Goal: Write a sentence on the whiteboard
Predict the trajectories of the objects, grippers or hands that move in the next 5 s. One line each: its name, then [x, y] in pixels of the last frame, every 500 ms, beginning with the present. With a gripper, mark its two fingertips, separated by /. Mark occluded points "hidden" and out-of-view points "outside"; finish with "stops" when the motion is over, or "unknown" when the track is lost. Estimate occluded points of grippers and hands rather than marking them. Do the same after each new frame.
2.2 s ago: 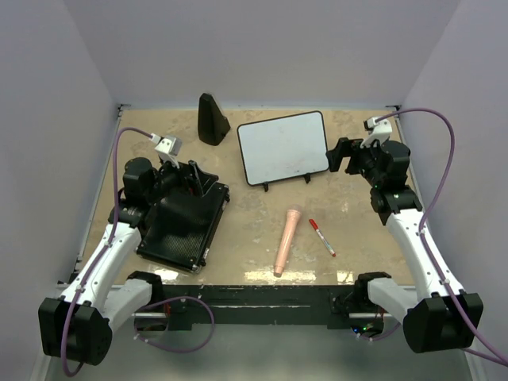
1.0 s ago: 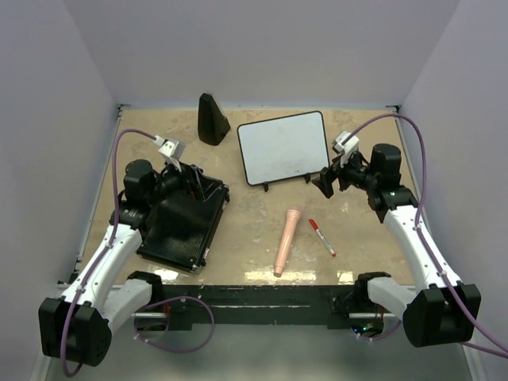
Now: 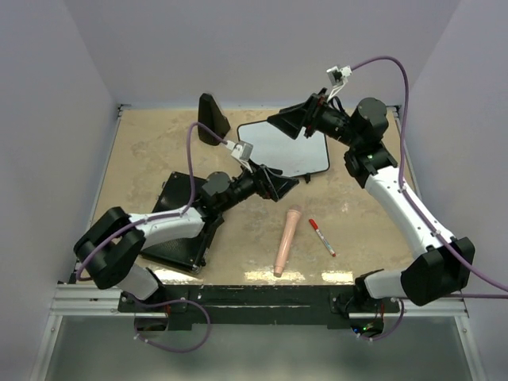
robot's left gripper: [281, 171]/[297, 179] [305, 171]/[317, 182] [306, 171]/[321, 183] [306, 168]/[320, 181] [305, 166]/[319, 179] [305, 166]/[319, 179] [305, 164]/[319, 178] [305, 168]/[320, 182] [283, 186]/[300, 200] [219, 161]/[244, 170] [206, 178]/[231, 194]
robot's right gripper: [269, 117]/[281, 110] [265, 108]/[279, 103] [263, 104]/[276, 98] [261, 104]/[274, 98] [260, 104]/[273, 97] [260, 102]/[273, 95] [261, 103]/[273, 95] [266, 106]/[278, 96] [280, 89]/[302, 75] [313, 166]/[333, 148] [318, 223]/[328, 201]

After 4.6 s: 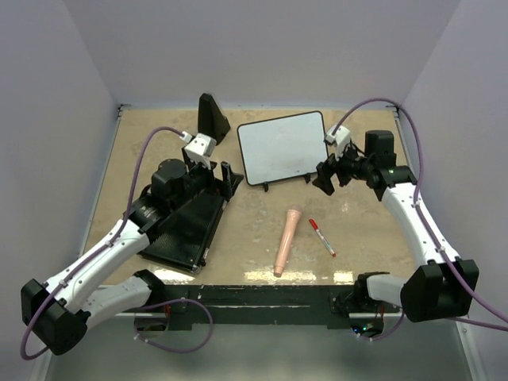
white marker pen: [322, 237] [322, 237] [323, 238] [325, 238] [329, 236] [335, 230] [341, 227] [348, 224] [339, 218] [326, 210] [318, 210]
red marker cap: [314, 225] hidden hidden hidden hidden hidden hidden [336, 218] [325, 212] [312, 204] [305, 205]
robot's left gripper: [217, 164]/[242, 176] [204, 179]/[229, 194] [203, 178]/[228, 194] [203, 178]/[228, 195] [204, 181]/[229, 197] [208, 182]/[231, 199] [216, 183]/[237, 202] [225, 183]/[244, 202] [255, 208]/[267, 219] [294, 205]/[306, 210] [303, 203]/[310, 205]
robot's right gripper: [314, 182]/[331, 162] [317, 229]/[327, 208] [317, 232]/[323, 216] [321, 237]/[326, 223] [323, 232]/[325, 224] [325, 228]/[328, 219] [336, 227]/[340, 216] [348, 225]/[349, 224] [344, 223]/[345, 222] [325, 210]/[325, 210] [317, 212]/[317, 212]

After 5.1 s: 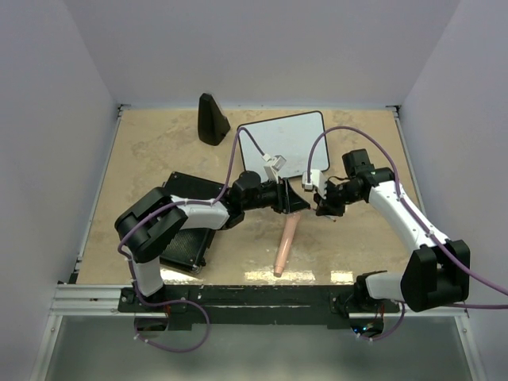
white marker pen: [317, 210] [308, 211] [285, 193] [283, 189] [285, 190] [286, 191] [287, 194] [292, 210] [292, 213] [288, 210] [284, 207]
red marker cap: [304, 205] [297, 207] [268, 192] [268, 189] [271, 188] [272, 189] [273, 195] [275, 215] [277, 218] [272, 216] [269, 213]
robot's left gripper: [304, 204]/[309, 206] [304, 205]/[305, 206] [268, 194]/[269, 194] [268, 189]/[268, 190] [272, 189]/[273, 189] [273, 189]/[273, 189] [256, 186]/[263, 193] [259, 198]/[270, 216] [280, 219]/[281, 222] [273, 218]/[274, 221] [273, 214]/[274, 217]
robot's right gripper: [317, 212]/[317, 211] [315, 216]/[316, 206] [302, 196]/[305, 175] [291, 198]/[288, 185] [288, 195]/[286, 188] [286, 191]/[286, 190] [288, 193]/[288, 191] [289, 213]/[289, 211] [288, 214]/[287, 212] [291, 221]/[286, 203] [288, 216]/[283, 202]

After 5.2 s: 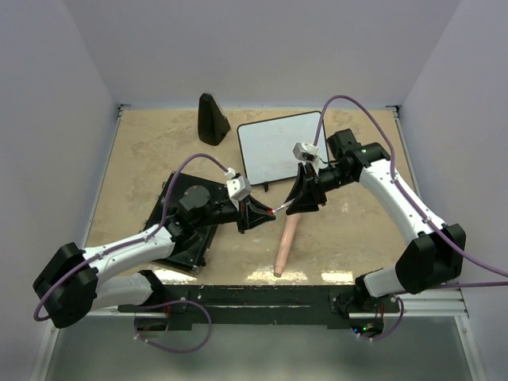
small whiteboard: [283, 148] [283, 148] [283, 148] [283, 148] [283, 148] [283, 148] [283, 148] [284, 147] [285, 142] [286, 130] [306, 155]
white marker pen: [284, 206] [280, 206] [305, 189] [316, 180] [317, 179] [316, 180] [315, 182] [313, 184] [313, 186] [315, 184] [321, 171]
red marker cap: [269, 212] [264, 213] [244, 210] hidden hidden [252, 221] stops
robot's left gripper: [274, 213]/[275, 215] [272, 211]/[273, 214] [250, 210]/[251, 213] [252, 225]/[255, 226] [245, 216]/[256, 219] [227, 169]/[250, 174] [228, 155]/[246, 159] [243, 155]/[253, 157] [257, 152]/[257, 152] [257, 130]/[257, 130] [276, 168]/[276, 169]
robot's right gripper: [286, 212]/[284, 205] [286, 205]/[285, 203] [312, 190]/[312, 188] [319, 181]/[320, 178] [319, 180]/[320, 178] [319, 181]/[320, 179] [317, 183]/[318, 181] [315, 186]/[316, 184] [315, 187]/[315, 185] [316, 189]/[317, 186] [327, 172]/[328, 169]

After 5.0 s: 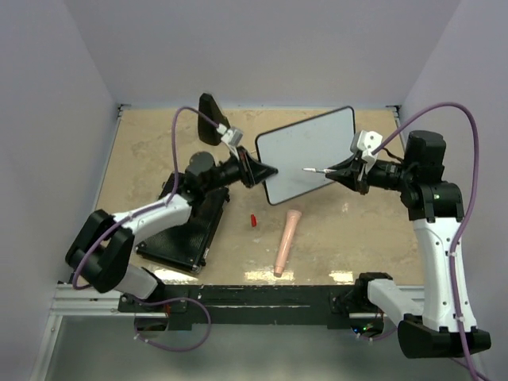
small whiteboard: [306, 156] [303, 205] [304, 212] [305, 213] [306, 214] [306, 214] [309, 211] [315, 206] [319, 202] stops
white marker pen: [321, 171] [321, 190] [320, 202] [319, 204] [318, 202] [318, 202] [320, 200] [323, 196] [320, 191] [313, 189] [311, 189]
robot's left gripper: [276, 169]/[276, 169] [275, 216]/[276, 217] [277, 223]/[278, 223] [279, 225]/[280, 225] [280, 226]/[281, 226] [280, 226]/[281, 227] [281, 225]/[282, 225] [291, 217]/[291, 217] [294, 212]/[295, 212] stops
robot's right gripper: [327, 172]/[328, 169] [326, 193]/[327, 190] [324, 204]/[324, 201] [321, 204]/[322, 202] [321, 202]/[322, 200] [321, 203]/[322, 200] [322, 204]/[323, 201] [325, 196]/[326, 193] [322, 192]/[323, 189] [313, 192]/[313, 189] [312, 190]/[313, 188]

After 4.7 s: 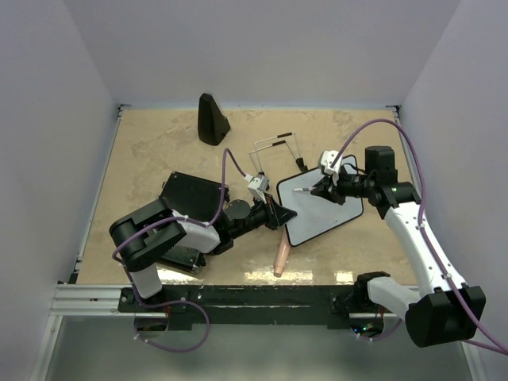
white marker pen: [311, 189] [311, 189] [312, 197] [312, 197] [311, 194] [313, 191] [313, 193] [313, 194] [316, 197] [317, 194] [320, 195]
robot's right gripper: [312, 190]/[312, 188] [312, 190]/[313, 188] [313, 198]/[314, 196] [313, 202]/[314, 200] [312, 195]/[313, 193] [314, 190]/[315, 188] [312, 196]/[313, 194] [314, 196]/[314, 193] [316, 200]/[317, 198] [317, 196]/[318, 193] [322, 197]/[323, 194]

